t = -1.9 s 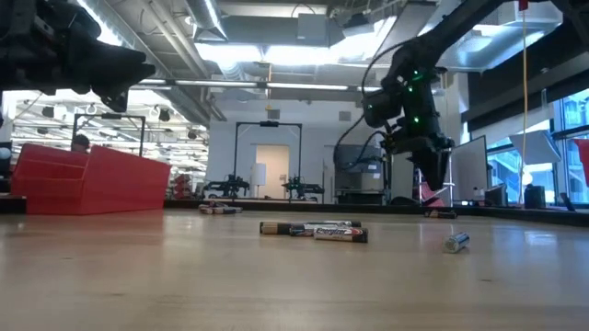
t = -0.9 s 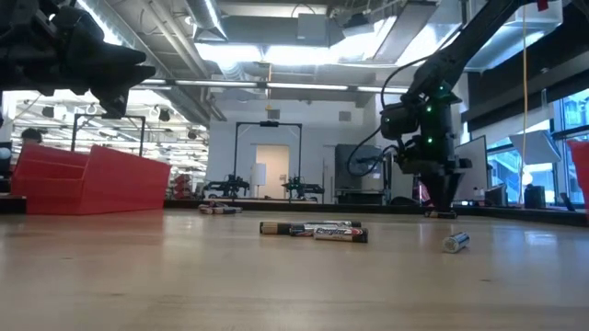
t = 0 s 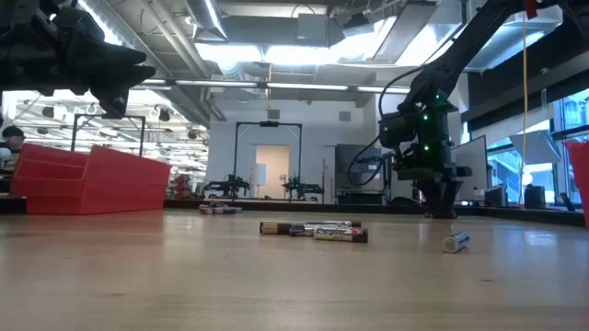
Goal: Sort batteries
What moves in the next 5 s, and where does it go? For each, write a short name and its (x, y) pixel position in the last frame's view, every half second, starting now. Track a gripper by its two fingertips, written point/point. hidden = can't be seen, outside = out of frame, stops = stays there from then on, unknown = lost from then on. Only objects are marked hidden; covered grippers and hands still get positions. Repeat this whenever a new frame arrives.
black and copper battery: (441, 215) (442, 215) (450, 143) hidden hidden hidden hidden hidden hidden hidden hidden
robot's left gripper: (155, 74)/(148, 63) (155, 74)/(148, 63) (155, 74)/(147, 63) (155, 74)/(147, 64) (155, 75)/(148, 65) (155, 74)/(148, 64) (155, 71)/(149, 57) (158, 79)/(155, 62) (165, 81)/(164, 66) (205, 100)/(210, 92) (183, 174)/(194, 172)
robot's right gripper: (436, 219)/(444, 218) (439, 214)/(440, 214) (452, 142)/(452, 142) outside outside outside outside outside outside (431, 27)/(440, 32) (388, 62)/(395, 64)

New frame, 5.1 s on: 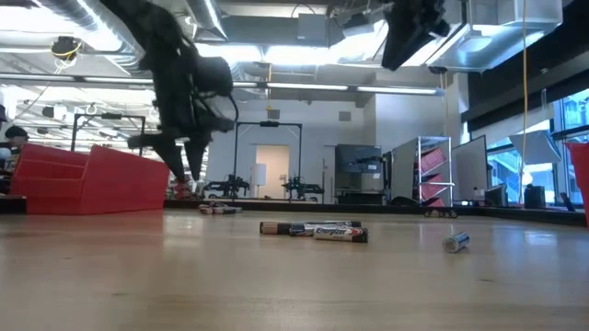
black and copper battery: (206, 211) (206, 211) (206, 211) (204, 211) (198, 211) (190, 211) (220, 173) (307, 49) (317, 15) (315, 16) hidden
black and copper battery: (217, 211) (217, 211) (217, 211) (223, 211) (238, 212) (252, 213) (261, 214) (267, 214) stops
robot's left gripper: (185, 182)/(196, 181) (192, 201)/(204, 200) (194, 206)/(207, 204) (186, 212)/(211, 208) (182, 215)/(196, 214) (187, 215)/(189, 215) (222, 173)/(224, 173) (316, 47)/(316, 45) (315, 7)/(315, 5) (316, 16)/(316, 11) (308, 60)/(310, 38)
robot's right gripper: (384, 69)/(390, 71) (380, 83)/(383, 83) (379, 83)/(381, 82) (379, 83)/(381, 82) (378, 83)/(380, 82) (398, 85)/(399, 84) (417, 79)/(418, 86) (327, 38)/(331, 64) (302, 10)/(305, 29) (305, 23)/(305, 25) (400, 39)/(400, 42)

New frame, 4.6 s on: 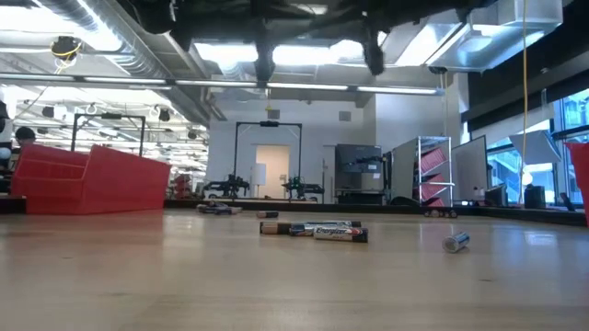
red plastic bin: (581, 177) (581, 177) (581, 177) (581, 177) (584, 162) (578, 178) (577, 183) stops
black and copper battery: (282, 228) (282, 228) (282, 228) (282, 228) (282, 228) (282, 228) (282, 228) (282, 228) (282, 228) (282, 228) (281, 208)
robot's left gripper: (315, 28)/(315, 19) (306, 64)/(309, 42) (306, 67)/(309, 45) (306, 68)/(310, 47) (306, 69)/(310, 48) (306, 69)/(310, 49) (302, 78)/(305, 59) (250, 119)/(237, 105) (263, 200)/(253, 202) (270, 228)/(264, 232) (278, 227)/(275, 229)
robot's right gripper: (314, 31)/(314, 34) (461, 29)/(461, 33) outside outside outside outside outside (454, 19)/(457, 36) (384, 23)/(395, 38) (390, 22)/(399, 39) (390, 22)/(399, 39)

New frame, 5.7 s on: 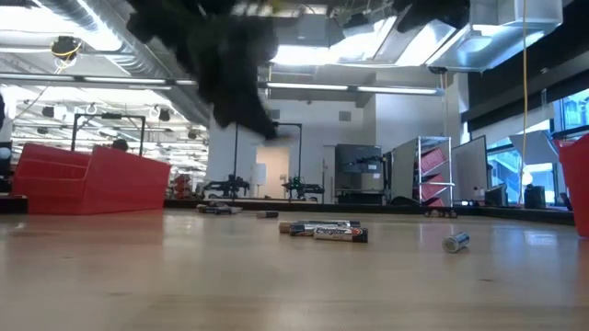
black and copper battery: (278, 139) (540, 229) (566, 229) hidden hidden hidden hidden hidden hidden hidden hidden
black and copper battery: (300, 227) (300, 227) (300, 227) (300, 227) (300, 227) (300, 227) (300, 227) (300, 227) (301, 227) (301, 188) (300, 130)
robot's left gripper: (278, 134)/(278, 133) (306, 4)/(306, 4) (299, 25)/(299, 25) (275, 87)/(275, 87) (244, 190)/(229, 186) (299, 203)/(295, 205) (291, 210)/(288, 211) (290, 233)/(287, 236) (294, 255)/(292, 258) (289, 225)/(289, 225) (299, 62)/(299, 60)
robot's right gripper: (394, 7)/(398, 28) outside outside (382, 67)/(384, 81) (397, 85)/(399, 96) (418, 70)/(420, 81) (417, 70)/(421, 81) (417, 70)/(422, 82) (416, 71)/(421, 82) (410, 55)/(414, 69) (356, 24)/(360, 48)

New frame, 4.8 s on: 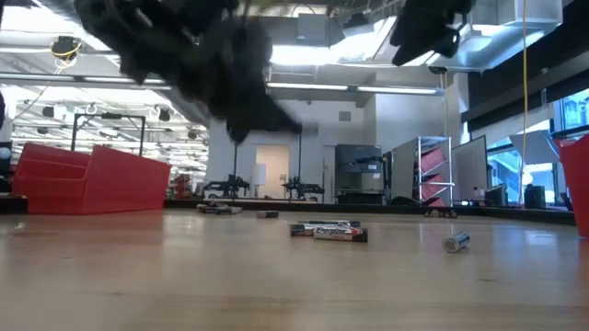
robot's left gripper: (301, 127)/(301, 126) outside outside outside outside outside (281, 11)/outside (279, 27)/(281, 1) (277, 36)/(280, 10) stops
robot's right gripper: (392, 46)/(395, 65) outside outside outside outside outside outside outside outside outside outside

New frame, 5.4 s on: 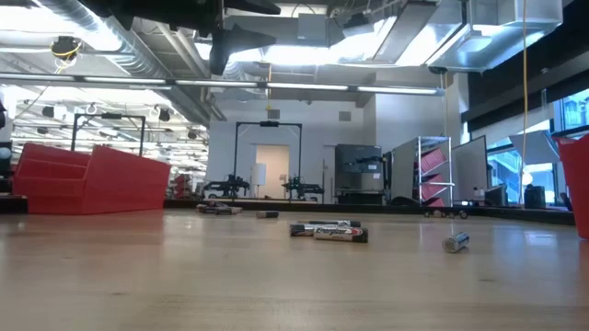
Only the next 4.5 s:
red plastic bin: (576, 183) (576, 183) (576, 183) (579, 172) (584, 158) (586, 150) hidden hidden hidden hidden
robot's left gripper: (276, 40)/(280, 14) (276, 40)/(280, 14) (276, 40)/(280, 14) (276, 39)/(280, 14) (276, 39)/(279, 14) (276, 39)/(279, 14) (276, 39)/(279, 14) (274, 46)/(276, 21) (272, 51)/(274, 27) (269, 56)/(271, 32)
robot's right gripper: outside outside outside outside (539, 150)/(536, 153) (568, 164)/(568, 164) (467, 97)/(467, 97) (456, 107)/(457, 111) (532, 175)/(536, 181) outside

